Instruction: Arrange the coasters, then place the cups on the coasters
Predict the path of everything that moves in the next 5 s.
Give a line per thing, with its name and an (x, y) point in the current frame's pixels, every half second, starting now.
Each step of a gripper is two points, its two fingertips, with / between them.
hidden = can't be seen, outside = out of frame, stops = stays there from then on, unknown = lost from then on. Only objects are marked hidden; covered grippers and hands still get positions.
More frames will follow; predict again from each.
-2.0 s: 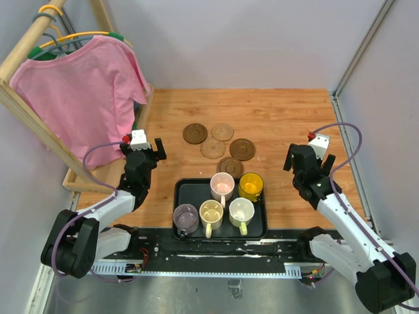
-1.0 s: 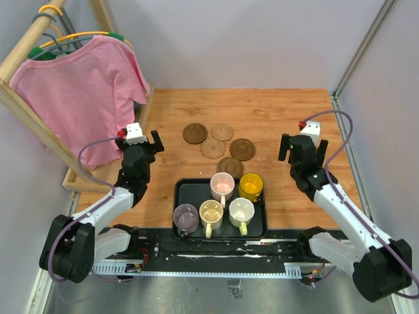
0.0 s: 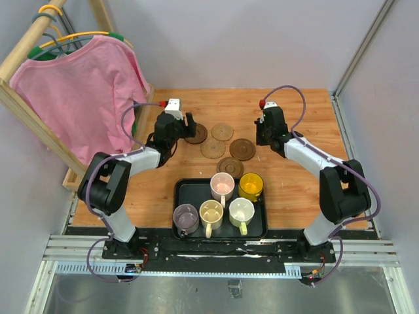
dark brown wooden coaster: (195, 133) (195, 133) (195, 133) (195, 134) (184, 139) (182, 142) stops
dark brown wooden coaster: (242, 149) (242, 149) (242, 149) (257, 145) (267, 143) stops
dark brown wooden coaster: (230, 168) (230, 168) (230, 168) (230, 168) (230, 168) (230, 168) (230, 168) (231, 166) (235, 161) (237, 153) (239, 147)
robot's left gripper: (181, 122)/(196, 123) (191, 123)/(198, 123) (194, 134)/(200, 134) (192, 135)/(199, 135) (181, 139)/(187, 138) (178, 135)/(187, 134) (188, 146)/(195, 146) (195, 148)/(202, 148) (210, 147)/(216, 147) (214, 147)/(220, 147) (210, 143)/(216, 143)
robot's right gripper: (258, 138)/(258, 138) (243, 145)/(244, 145) (243, 150)/(243, 150) (259, 143)/(259, 143) (271, 143)/(271, 143) (259, 132)/(260, 132) (236, 157)/(237, 157) (230, 171)/(231, 171) (237, 161)/(237, 161) (238, 144)/(239, 144) (243, 140)/(244, 140)

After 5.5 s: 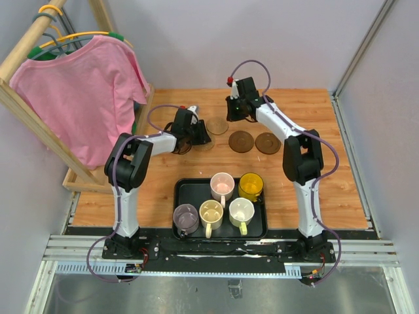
dark brown wooden coaster: (180, 144) (176, 144) (172, 144) stops
light woven coaster: (203, 141) (200, 141) (195, 141) stops
light woven coaster: (217, 126) (217, 126) (217, 132) (218, 141) stops
robot's left gripper: (203, 141)/(210, 140) (200, 141)/(206, 140) (196, 141)/(202, 140) (196, 141)/(202, 140) (196, 141)/(202, 139) (193, 129)/(201, 128) (176, 143)/(186, 141) (164, 144)/(174, 141) (164, 145)/(173, 141) (168, 144)/(176, 141) (168, 144)/(176, 142)
robot's right gripper: (227, 120)/(228, 120) (214, 132)/(216, 131) (214, 140)/(215, 140) (212, 147)/(213, 147) (214, 147)/(215, 147) (217, 133)/(221, 131) (250, 143)/(258, 142) (263, 141)/(264, 141) (269, 144)/(270, 144) (271, 145)/(272, 145) (274, 142)/(274, 142)

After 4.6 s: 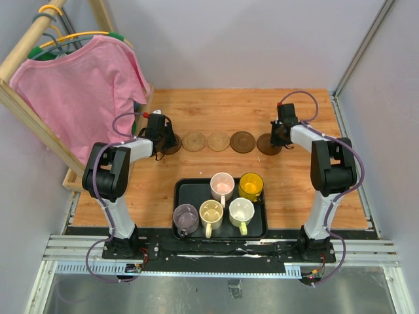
robot's right gripper: (272, 144)/(273, 144) (273, 141)/(274, 141) (271, 138)/(272, 138) (249, 134)/(249, 134) (240, 142)/(240, 142) (241, 144)/(241, 143) (243, 143)/(243, 143) (244, 142)/(244, 142) (245, 142)/(246, 142) (247, 141)/(247, 141) (244, 139)/(245, 139)

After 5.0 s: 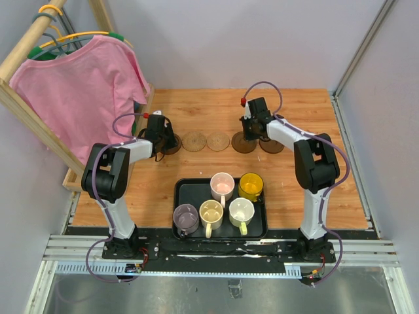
robot's left gripper: (168, 145)/(177, 142) (168, 145)/(177, 142) (166, 143)/(175, 140) (166, 140)/(175, 137) (166, 138)/(175, 135) (169, 136)/(177, 133) (175, 158)/(183, 156) (173, 166)/(181, 164) (170, 176)/(178, 173) (171, 177)/(180, 175) (174, 178)/(182, 176)
robot's right gripper: (244, 139)/(245, 139) (245, 132)/(246, 132) (249, 134)/(250, 133) (249, 134)/(250, 134) (249, 134)/(250, 134) (253, 137)/(254, 137) (256, 168)/(257, 168) (254, 171)/(254, 170) (250, 172)/(251, 172) (251, 176)/(252, 176) (252, 176)/(253, 176)

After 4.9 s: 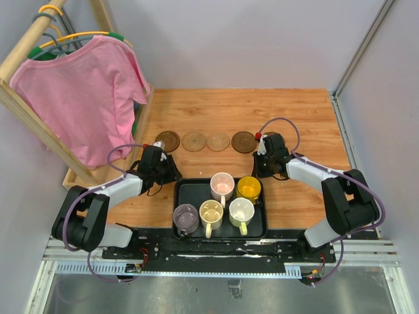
robot's left gripper: (173, 178)/(182, 176) (174, 178)/(182, 176) (173, 175)/(183, 172) (170, 182)/(179, 180) (173, 186)/(180, 185) (176, 185)/(181, 184) (178, 183)/(183, 182) (179, 182)/(184, 181) (172, 166)/(182, 164) (156, 150)/(174, 145) (153, 152)/(172, 146)
robot's right gripper: (252, 176)/(253, 176) (252, 176)/(253, 176) (253, 176)/(254, 176) (253, 176)/(254, 176) (253, 176)/(254, 176) (253, 176)/(254, 176) (253, 177)/(254, 177) (253, 177)/(254, 177) (259, 163)/(263, 162) (278, 147)/(286, 147) (276, 168)/(286, 167)

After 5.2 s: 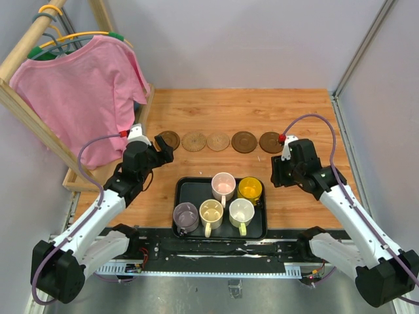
amber yellow glass cup: (250, 190) (250, 190) (250, 190) (250, 190) (250, 190) (250, 189) (249, 187) (249, 186) (249, 185) (250, 182) (251, 179)
robot's left gripper: (153, 152)/(172, 147) (155, 154)/(173, 149) (156, 157)/(174, 152) (158, 158)/(176, 153) (159, 159)/(177, 154) (161, 160)/(179, 156) (161, 159)/(179, 155) (162, 161)/(179, 156) stops
robot's right gripper: (272, 180)/(282, 177) (265, 187)/(275, 184) (259, 196)/(269, 192) (256, 201)/(265, 197) (255, 205)/(265, 201) (254, 206)/(263, 203) (252, 206)/(261, 203) (252, 204)/(260, 201) (254, 203)/(258, 201) (254, 202)/(256, 201) (259, 191)/(261, 190)

